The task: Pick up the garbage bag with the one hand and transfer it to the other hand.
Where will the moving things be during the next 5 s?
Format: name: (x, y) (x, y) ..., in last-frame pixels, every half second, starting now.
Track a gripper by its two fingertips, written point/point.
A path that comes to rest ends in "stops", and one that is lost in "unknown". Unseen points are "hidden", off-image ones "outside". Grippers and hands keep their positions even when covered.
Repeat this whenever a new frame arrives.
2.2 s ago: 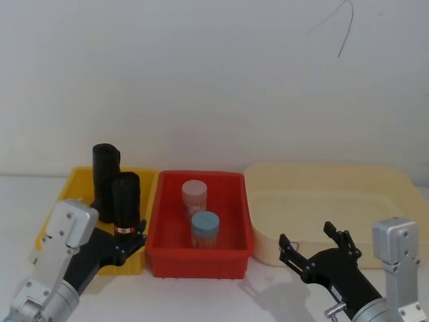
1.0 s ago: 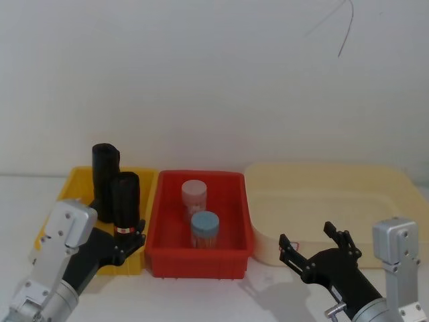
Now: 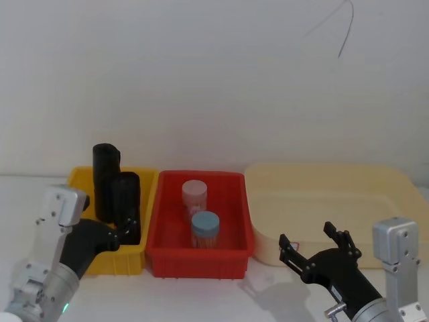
black garbage bag roll: (127, 209) (127, 209) (126, 209) (125, 201) (132, 175) (156, 146) (195, 142) (221, 154) (242, 170) (257, 181) (262, 185)
robot's left gripper: (92, 198)/(135, 213) (104, 190)/(145, 203) (115, 184)/(144, 192) (117, 179)/(138, 184) (126, 142)/(148, 149) (151, 101)/(173, 111) (198, 103)/(217, 115) (231, 122)/(248, 134) (250, 137)/(267, 151) (266, 148)/(282, 162) (270, 152)/(287, 165)

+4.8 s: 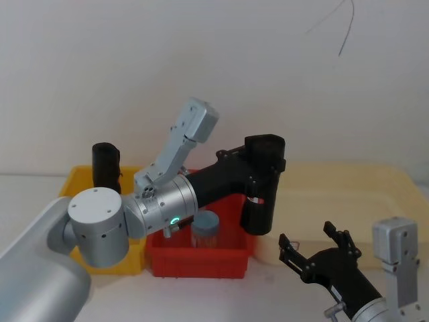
black garbage bag roll: (261, 184) (263, 187) (264, 187) (264, 187) (264, 186) (264, 186) (264, 185) (271, 183) (285, 179) (298, 175) (326, 185)
robot's left gripper: (269, 151)/(286, 164) (271, 152)/(288, 166) (272, 153)/(289, 167) (272, 153)/(288, 167) (272, 153)/(288, 167) (272, 153)/(288, 167) (272, 153)/(288, 167) (272, 153)/(288, 167) (267, 149)/(294, 171) stops
robot's right gripper: (281, 236)/(324, 223) (268, 227)/(310, 212) (256, 225)/(297, 209) (247, 215)/(287, 199) (233, 204)/(271, 189) (229, 193)/(261, 181) (240, 186)/(260, 178) (240, 186)/(260, 180) (243, 187)/(262, 181) (277, 175)/(297, 172) (334, 165)/(354, 163)

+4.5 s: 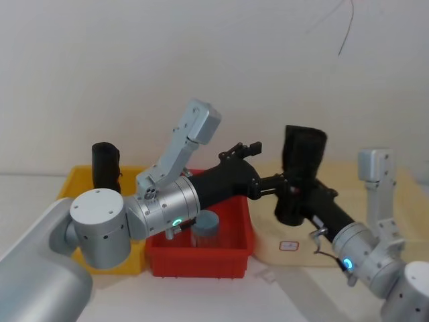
black garbage bag roll: (298, 175) (326, 185) (354, 195) (371, 203) (370, 208) (370, 213) stops
robot's left gripper: (264, 147)/(296, 174) (264, 147)/(296, 174) (264, 147)/(296, 174) (249, 143)/(282, 168) (207, 138)/(243, 159) (153, 135)/(193, 151) (86, 133)/(130, 144) (39, 133)/(87, 141) (23, 133)/(73, 140) (19, 133)/(69, 140) (17, 133)/(67, 140)
robot's right gripper: (277, 175)/(297, 172) (334, 165)/(354, 163) (363, 176)/(399, 172) (351, 193)/(389, 186) (301, 218)/(337, 205) (232, 238)/(269, 218) (203, 237)/(241, 216) (211, 232)/(247, 212) (210, 230)/(242, 209) (205, 227)/(236, 205) (201, 223)/(230, 201)

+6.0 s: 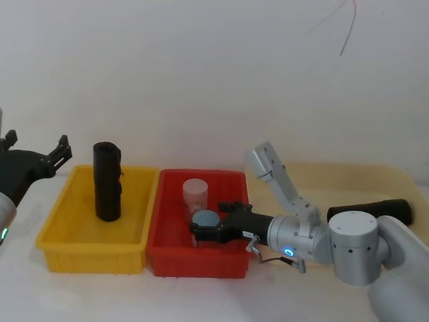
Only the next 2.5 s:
toothpick jar with blue lid: (205, 232) (205, 232) (207, 225) (228, 200) (273, 182) (277, 199)
robot's right gripper: (189, 226)/(216, 205) (187, 230)/(210, 213) (191, 223)/(209, 209) (213, 185)/(232, 174) (264, 159)/(286, 151) (288, 164)/(321, 156)

